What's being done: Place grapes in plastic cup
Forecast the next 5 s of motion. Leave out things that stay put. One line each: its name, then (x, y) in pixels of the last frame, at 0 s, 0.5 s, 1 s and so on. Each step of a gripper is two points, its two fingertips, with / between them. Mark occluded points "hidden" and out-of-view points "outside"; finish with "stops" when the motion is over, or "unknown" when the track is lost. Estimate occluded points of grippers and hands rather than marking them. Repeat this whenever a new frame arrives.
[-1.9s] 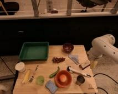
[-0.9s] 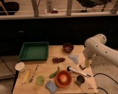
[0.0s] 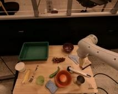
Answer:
robot's right gripper: (79, 65)/(76, 52) (76, 64)/(73, 52) (74, 63)/(71, 51) (71, 62)/(68, 51) (69, 61)/(66, 50) (67, 61)/(64, 50) (66, 61)/(62, 50) (65, 61)/(61, 51) (64, 61)/(60, 51) (63, 62)/(59, 52) (63, 62)/(59, 53)

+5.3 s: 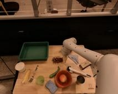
bunch of red grapes: (58, 60) (58, 60) (58, 60) (58, 60) (58, 60) (59, 59) (58, 59) (56, 59) (53, 62) (50, 65) (46, 70)
robot's right gripper: (63, 63)/(58, 53) (62, 63)/(58, 54) (62, 63)/(58, 55) (62, 62)/(59, 57) (61, 59)/(60, 59) (61, 58)/(61, 57) (60, 57)/(60, 57) (58, 58)/(57, 58) (55, 60)/(54, 59) (51, 64)/(51, 63) (47, 68)/(47, 68)

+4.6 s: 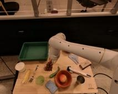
bunch of red grapes: (49, 66) (45, 71) (43, 74) (40, 77) (40, 78) (39, 78) (39, 79) (39, 79) stops
robot's right gripper: (51, 64)/(50, 64) (47, 69)/(46, 68) (44, 73)/(43, 72) (42, 75)/(41, 75) (41, 76)/(40, 76) (41, 77)/(40, 76) (40, 77)/(39, 77) (40, 78)/(39, 77) stops

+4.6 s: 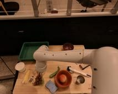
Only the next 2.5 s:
robot's right gripper: (39, 78)/(38, 78) (39, 78)/(38, 78) (39, 78)/(37, 77) (39, 78)/(36, 77) (39, 78)/(36, 77) (39, 78)/(35, 77)

